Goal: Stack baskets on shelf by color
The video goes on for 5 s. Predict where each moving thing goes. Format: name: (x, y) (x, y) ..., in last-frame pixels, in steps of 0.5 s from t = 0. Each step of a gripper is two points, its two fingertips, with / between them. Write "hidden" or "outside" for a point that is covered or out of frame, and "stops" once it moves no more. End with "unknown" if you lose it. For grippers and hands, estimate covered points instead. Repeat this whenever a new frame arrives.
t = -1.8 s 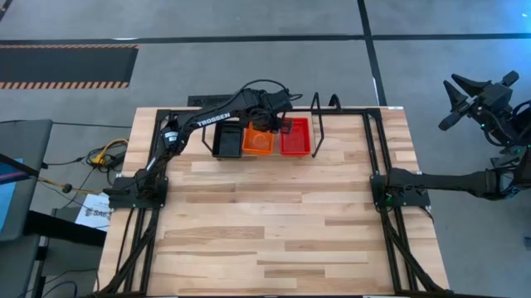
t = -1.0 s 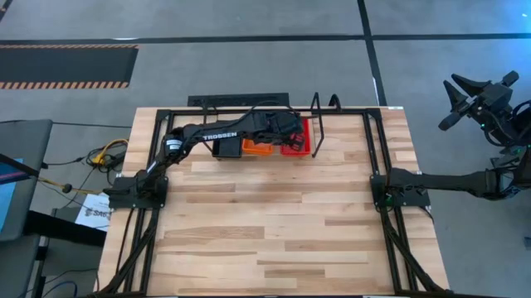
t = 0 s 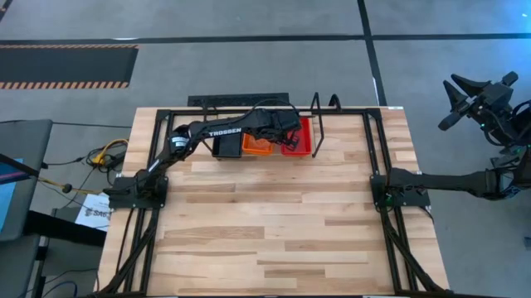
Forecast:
robot's left gripper: (280, 135)/(280, 135) (283, 130)/(283, 130) (269, 130)/(269, 130) (268, 134)/(268, 134) (276, 133)/(276, 133) (277, 131)/(277, 131) (258, 136)/(258, 136) (255, 128)/(255, 128) (227, 140)/(227, 140) (231, 133)/(231, 133) (234, 138)/(234, 138)

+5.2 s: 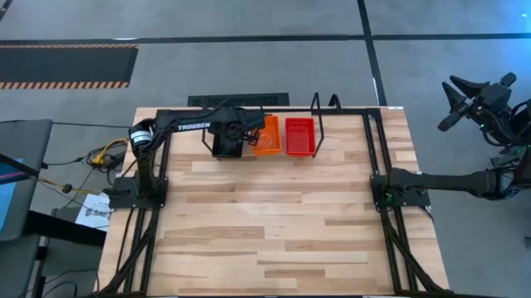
robot's left gripper: (236, 134)/(236, 134) (241, 121)/(241, 121) (244, 118)/(244, 118) (249, 121)/(249, 121) (242, 115)/(242, 115) (243, 110)/(243, 110) (239, 130)/(239, 130) (240, 116)/(240, 116) (242, 121)/(242, 121) (242, 125)/(242, 125) (236, 127)/(236, 127)

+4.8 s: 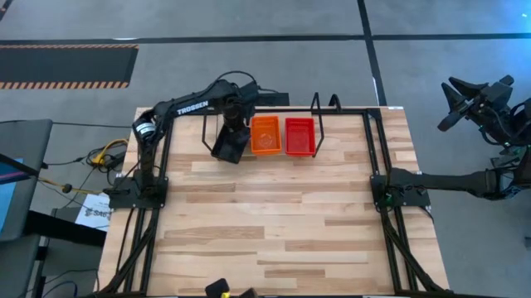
robot's left gripper: (238, 130)/(238, 130) (237, 120)/(237, 120) (237, 120)/(237, 120) (228, 128)/(228, 128) (229, 148)/(229, 148) (241, 148)/(241, 148) (249, 150)/(249, 150) (248, 182)/(248, 182) (244, 164)/(244, 164) (245, 173)/(245, 173) (238, 159)/(238, 159)

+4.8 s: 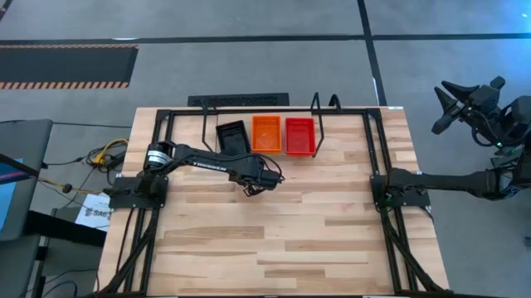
robot's left gripper: (239, 169)/(239, 169) (236, 150)/(236, 150) (243, 143)/(243, 143) (244, 131)/(244, 131) (243, 140)/(243, 140) (244, 148)/(244, 148) (242, 136)/(242, 136) (250, 171)/(250, 171) (245, 172)/(245, 172) (244, 158)/(244, 158) (250, 156)/(250, 156)

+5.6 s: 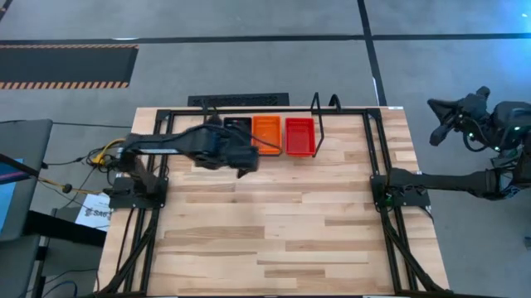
robot's left gripper: (241, 138)/(241, 138) (210, 156)/(210, 156) (208, 164)/(208, 164) (208, 154)/(208, 154) (209, 156)/(209, 156) (216, 168)/(216, 168) (217, 178)/(217, 178) (215, 181)/(215, 181) (215, 173)/(215, 173) stops
robot's right gripper: (427, 99)/(431, 96) (393, 125)/(393, 125) (378, 145)/(378, 145) (362, 154)/(361, 154) (338, 162)/(338, 162) (337, 162)/(337, 162) (337, 158)/(337, 158) (339, 149)/(339, 148) (337, 151)/(337, 150) (337, 162)/(337, 161) (326, 175)/(325, 173)

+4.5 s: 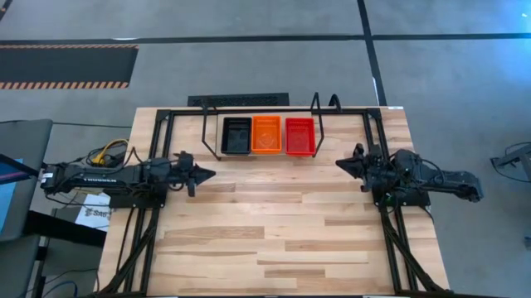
robot's left gripper: (216, 173)/(216, 173) (217, 174)/(217, 174) (217, 175)/(217, 175) (217, 176)/(217, 176) (217, 178)/(217, 178) (217, 178)/(217, 178) (217, 178)/(217, 178) (213, 183)/(213, 183) (206, 182)/(206, 182) stops
robot's right gripper: (337, 162)/(337, 161) (326, 175)/(325, 173) (304, 179)/(304, 177) (297, 177)/(297, 175) (296, 166)/(296, 164) (293, 160)/(293, 158) (291, 155)/(291, 153) (294, 147)/(294, 145) (324, 159)/(325, 157) (336, 170)/(336, 167) (339, 175)/(339, 172)

